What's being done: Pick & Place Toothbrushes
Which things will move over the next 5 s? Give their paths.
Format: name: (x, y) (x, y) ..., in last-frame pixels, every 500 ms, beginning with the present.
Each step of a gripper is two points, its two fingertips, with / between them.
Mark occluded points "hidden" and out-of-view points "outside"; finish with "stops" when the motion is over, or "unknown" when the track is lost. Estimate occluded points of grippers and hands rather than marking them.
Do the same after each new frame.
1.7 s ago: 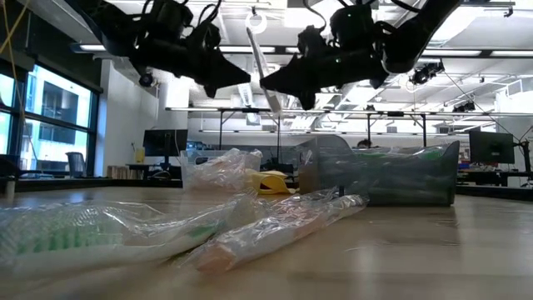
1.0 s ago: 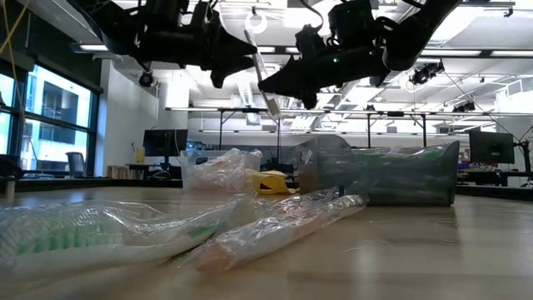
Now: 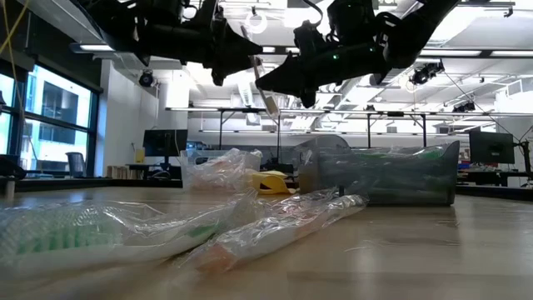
wrapped orange toothbrush: (259, 72) (259, 72) (259, 72) (259, 72) (259, 73) (259, 73) (256, 77) (243, 110) (231, 142) (228, 150) (227, 151)
robot's left gripper: (261, 60)/(262, 50) (261, 62)/(262, 52) (261, 62)/(262, 52) (261, 62)/(262, 52) (261, 60)/(261, 55) (261, 59)/(261, 56) (259, 64)/(259, 62) (238, 93)/(239, 91) (231, 130)/(233, 128) (230, 138)/(234, 135) (230, 138)/(233, 135)
robot's right gripper: (258, 82)/(258, 82) (258, 82)/(258, 83) (258, 82)/(258, 83) (258, 83)/(258, 83) (258, 85)/(258, 85) (258, 86)/(259, 87) (267, 76)/(271, 89) (294, 76)/(302, 87) (291, 92)/(299, 101) stops

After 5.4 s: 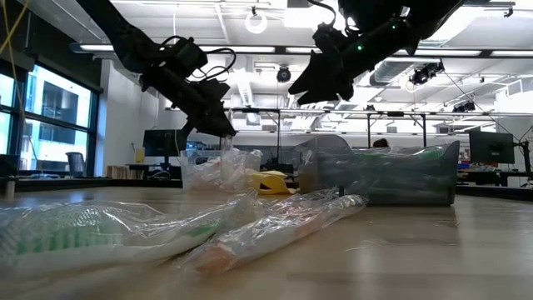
wrapped orange toothbrush: (227, 150) (227, 150) (222, 155) (223, 157) (223, 158) (225, 165) stops
robot's left gripper: (231, 136)/(234, 133) (231, 136)/(234, 134) (224, 141)/(229, 139) (219, 145)/(229, 140) (222, 140)/(231, 135) (221, 97)/(229, 88) (235, 67)/(238, 52) (202, 78)/(197, 59) (145, 58)/(107, 31) (75, 121)/outside (19, 208)/outside
robot's right gripper: (290, 92)/(299, 101) (290, 92)/(299, 101) (290, 92)/(299, 101) (290, 92)/(299, 101) (290, 92)/(299, 101) (290, 92)/(299, 101) (288, 86)/(295, 98) (288, 80)/(292, 93) (294, 83)/(297, 101) (297, 80)/(299, 100) (303, 82)/(304, 104)

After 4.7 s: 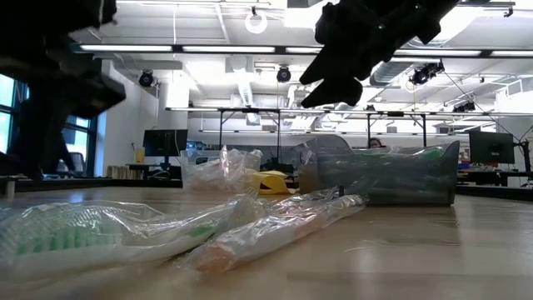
wrapped green toothbrush: (25, 217) (25, 217) (25, 217) (25, 217) (25, 217) (46, 216) (87, 206) (158, 154) (223, 69) (246, 39) (246, 40)
robot's left gripper: (34, 166)/outside (14, 225)/outside (10, 235)/outside outside outside outside (84, 217)/(82, 218) (155, 162)/(155, 162) (229, 62)/(229, 62) (251, 34)/(251, 34) (250, 36)/(250, 36)
robot's right gripper: (301, 82)/(303, 104) (306, 86)/(307, 107) (307, 91)/(309, 110) (311, 96)/(313, 114) (311, 96)/(313, 114) (311, 96)/(313, 114) (313, 94)/(313, 113) (351, 50)/(329, 92) (327, 69)/(307, 92) (273, 15)/(271, 36) (270, 9)/(269, 19)

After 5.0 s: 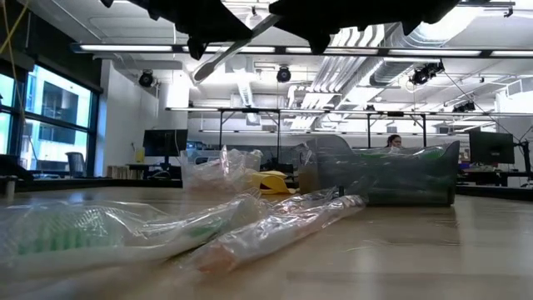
wrapped green toothbrush: (246, 40) (251, 49) (264, 59) (308, 72) (352, 85) (376, 107) (369, 137) (371, 155) (373, 169) stops
robot's left gripper: (250, 36)/(250, 36) (248, 40)/(249, 39) (248, 45)/(250, 32) (247, 47)/(249, 35) (246, 49)/(249, 37) (245, 51)/(247, 39) (244, 52)/(247, 40) (239, 60)/(242, 50) (235, 67)/(237, 57) (228, 75)/(229, 65) (210, 48)/(202, 28)
robot's right gripper: (270, 9)/(269, 19) (270, 20)/(270, 21) (279, 35)/(279, 36) (351, 33)/(351, 35) (390, 43)/(389, 45) (376, 74)/(376, 75) (382, 108)/(382, 112) (387, 127)/(392, 131) (388, 123)/(395, 123) (349, 42)/(349, 55) (338, 17)/(334, 36)

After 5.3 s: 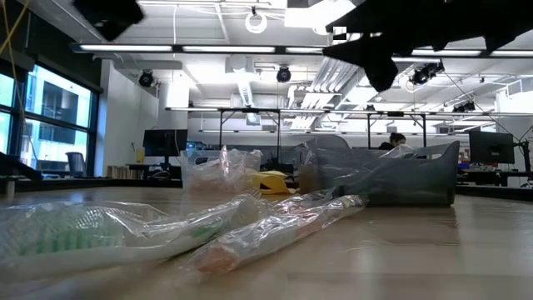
wrapped green toothbrush: hidden hidden hidden hidden hidden hidden (7, 209) (10, 178) (150, 99) (242, 70) (275, 39)
robot's left gripper: (143, 18)/outside (11, 70)/outside outside outside outside outside outside outside (125, 110)/(123, 109) (249, 74)/(249, 73) (276, 41)/(277, 40)
robot's right gripper: (325, 29)/(323, 50) (319, 59)/(319, 80) (325, 47)/(324, 70) (324, 48)/(324, 71) (324, 49)/(324, 71) (325, 50)/(324, 72) (329, 28)/(324, 55) outside outside outside (333, 17)/(336, 33)

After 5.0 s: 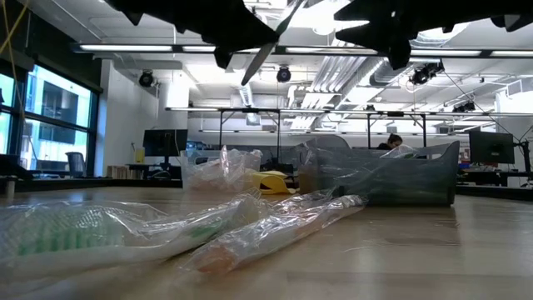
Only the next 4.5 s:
wrapped green toothbrush: (275, 39) (277, 40) (274, 43) (272, 45) (273, 46) (273, 46) (285, 46) (311, 52) (325, 89) (339, 125)
robot's left gripper: (276, 41)/(277, 40) (277, 43)/(277, 42) (276, 45)/(277, 43) (273, 52)/(274, 50) (270, 60)/(270, 59) (269, 61)/(270, 60) (270, 61)/(273, 48) (256, 13)/outside (257, 28)/(259, 10) (257, 35)/(260, 16)
robot's right gripper: (333, 17)/(336, 33) (313, 21)/(313, 37) (292, 15)/(293, 38) (276, 10)/(277, 26) (277, 21)/(277, 22) (277, 22)/(277, 22) (277, 22)/(277, 22) (311, 26)/(311, 26) (341, 67)/(341, 67) (338, 103)/(340, 104)

